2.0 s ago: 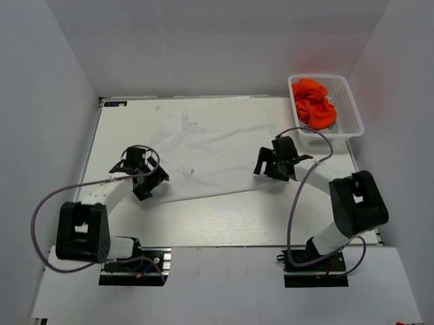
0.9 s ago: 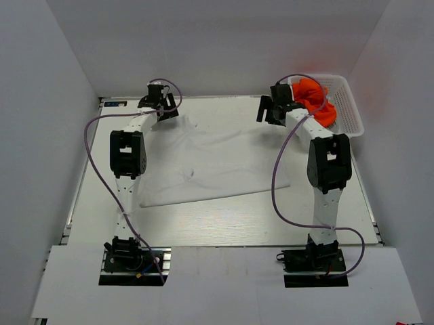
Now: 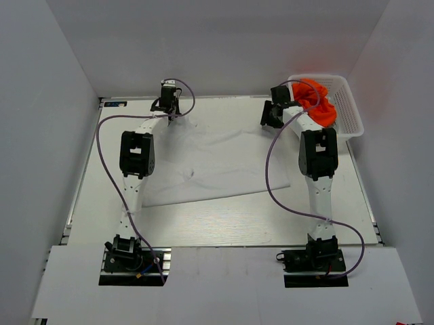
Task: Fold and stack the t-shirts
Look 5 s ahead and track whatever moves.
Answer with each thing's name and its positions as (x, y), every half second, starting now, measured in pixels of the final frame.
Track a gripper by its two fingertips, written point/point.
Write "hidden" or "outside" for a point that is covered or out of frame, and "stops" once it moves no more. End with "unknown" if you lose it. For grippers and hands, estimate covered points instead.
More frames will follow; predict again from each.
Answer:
white t-shirt: (210, 163) (210, 164) (211, 166) (216, 169) (216, 169) (216, 169) (216, 169) (216, 171) (216, 175) (212, 176) (210, 174)
robot's left gripper: (173, 112)/(173, 112) (170, 119)/(170, 119) (169, 125)/(169, 125) (163, 146)/(163, 146) (166, 141)/(166, 141) (165, 140)/(165, 140) (165, 133)/(165, 133) (160, 151)/(160, 151) (155, 171)/(155, 171) (151, 196)/(168, 183) (163, 174)/(180, 163)
robot's right gripper: (263, 124)/(273, 126) (268, 127)/(268, 127) (272, 128)/(272, 128) (270, 125)/(275, 127) (261, 120)/(271, 122) (265, 126)/(270, 127) (265, 125)/(265, 125) (271, 130)/(271, 130) (278, 134)/(278, 134) (279, 149)/(297, 155) (251, 151)/(269, 154)

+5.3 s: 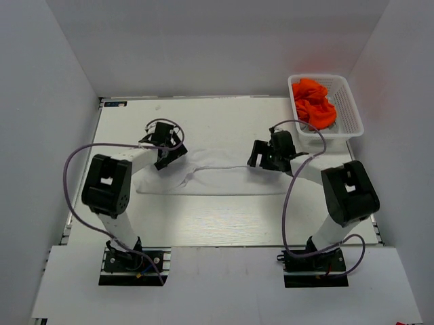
white t-shirt: (210, 173) (208, 154) (212, 152) (212, 152) (212, 152) (212, 152) (212, 152) (213, 140) (212, 132) stops
robot's left gripper: (167, 164)/(183, 154) (206, 111)/(220, 104) (216, 111)/(229, 105) (184, 104)/(203, 98) (174, 203)/(191, 198) (184, 209)/(190, 208) (189, 205)/(189, 205) (191, 176)/(191, 176) (196, 131)/(196, 131) (196, 126)/(196, 126) (185, 127)/(203, 121)
robot's right gripper: (248, 163)/(265, 166) (217, 222)/(225, 214) (205, 233)/(211, 219) (212, 209)/(225, 196) (224, 216)/(239, 206) (222, 215)/(236, 207) (229, 210)/(229, 210) (227, 182)/(227, 182) (230, 137)/(230, 137) (231, 131)/(231, 131) (227, 132)/(244, 129)

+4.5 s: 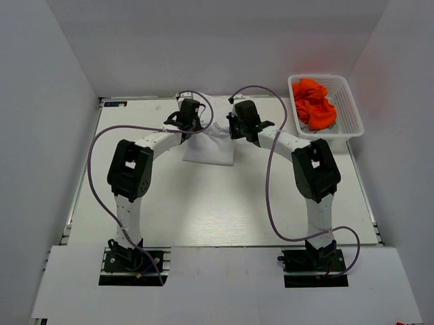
white t-shirt: (212, 129) (212, 129) (212, 129) (212, 129) (213, 134) (218, 152) (220, 159) (218, 154) (218, 150) (218, 146) (218, 146)
robot's left gripper: (196, 126)/(196, 126) (185, 126)/(203, 121) (176, 155)/(194, 150) (182, 158)/(188, 156) (188, 161)/(188, 161) (197, 176)/(197, 176) (193, 167)/(193, 167) (190, 144)/(190, 144) (193, 130)/(193, 130) (197, 121)/(200, 120) (192, 122)/(210, 117)
robot's right gripper: (231, 131)/(231, 131) (227, 131)/(244, 128) (227, 158)/(242, 157) (225, 163)/(232, 162) (232, 165)/(232, 165) (242, 176)/(242, 176) (246, 165)/(246, 165) (246, 148)/(246, 148) (245, 142)/(245, 142) (245, 132)/(246, 132) (240, 127)/(253, 131)

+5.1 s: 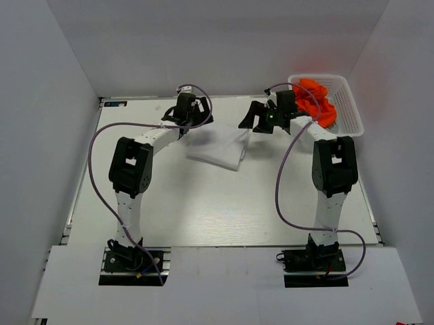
white t-shirt: (218, 146) (218, 146) (220, 144) (221, 144) (221, 145) (219, 148) (210, 145) (198, 142) (163, 133) (136, 124) (129, 121)
robot's left gripper: (194, 122)/(212, 117) (200, 131)/(217, 126) (195, 134)/(212, 128) (192, 128)/(210, 123) (198, 154)/(215, 149) (186, 146)/(204, 142) (191, 140)/(204, 139) (191, 140)/(191, 140) (143, 121)/(143, 121) (111, 115)/(111, 115) (97, 111)/(117, 110)
robot's right gripper: (238, 127)/(252, 130) (229, 130)/(240, 136) (233, 132)/(245, 137) (223, 140)/(236, 142) (225, 161)/(237, 164) (229, 155)/(241, 154) (233, 161)/(247, 159) (238, 160)/(253, 158) (243, 157)/(259, 155) (241, 140)/(257, 138) (240, 141)/(255, 139)

